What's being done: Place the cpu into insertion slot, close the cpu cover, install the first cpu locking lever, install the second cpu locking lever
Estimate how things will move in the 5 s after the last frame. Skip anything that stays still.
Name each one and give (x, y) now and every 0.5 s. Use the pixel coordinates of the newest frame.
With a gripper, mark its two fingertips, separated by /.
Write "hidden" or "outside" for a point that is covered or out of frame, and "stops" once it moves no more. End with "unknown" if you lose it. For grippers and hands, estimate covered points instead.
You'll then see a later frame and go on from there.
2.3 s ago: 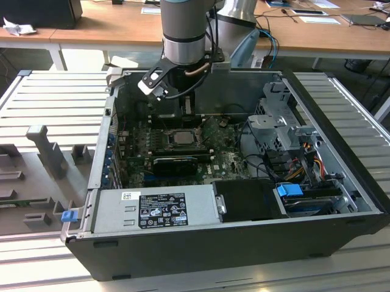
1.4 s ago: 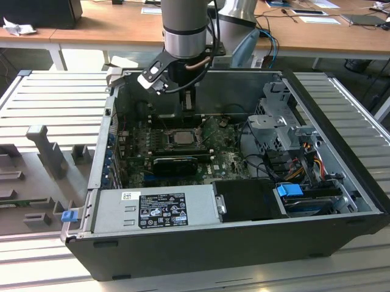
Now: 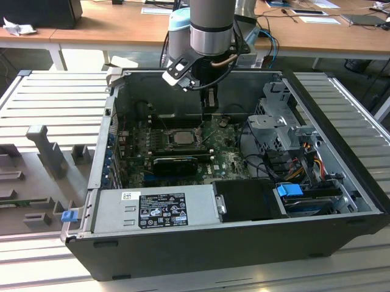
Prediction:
gripper: (206, 121)/(206, 120) (210, 121)/(210, 120) (216, 120)/(216, 120) (220, 120)/(220, 120) (223, 120)/(223, 120) (222, 122)/(222, 122) (222, 126)/(222, 125) (220, 126)/(220, 125) (217, 126)/(217, 126) stops

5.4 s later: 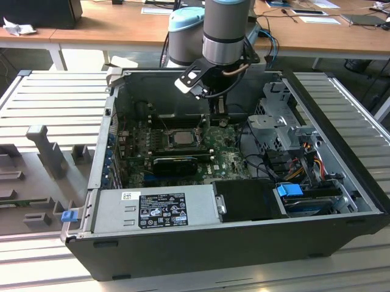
metal cpu socket cover: (203, 128) (202, 127) (201, 127) (199, 127) (198, 127) (196, 128) (193, 130) (190, 131) (185, 137) stops
gripper: (214, 126)/(214, 126) (213, 126)/(213, 126) (212, 126)/(212, 126) (210, 126)/(210, 126) (209, 126)/(209, 126) (207, 126)/(207, 126) (206, 126)/(206, 126) (205, 126)/(205, 126) (203, 126)/(203, 126) (202, 126)/(202, 126) (199, 130)/(199, 130)

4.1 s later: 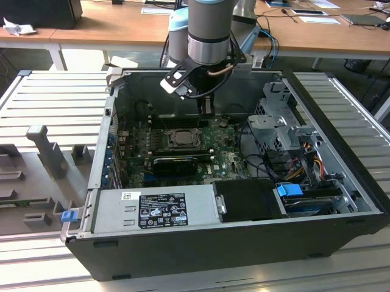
gripper: (203, 126)/(203, 126) (201, 127)/(201, 127) (199, 130)/(199, 130) (192, 132)/(192, 132) (188, 132)/(187, 132) (182, 132)/(182, 132) (180, 132)/(180, 132) (180, 131)/(180, 131) (180, 131)/(180, 131) (180, 129)/(180, 129) (180, 125)/(180, 125)

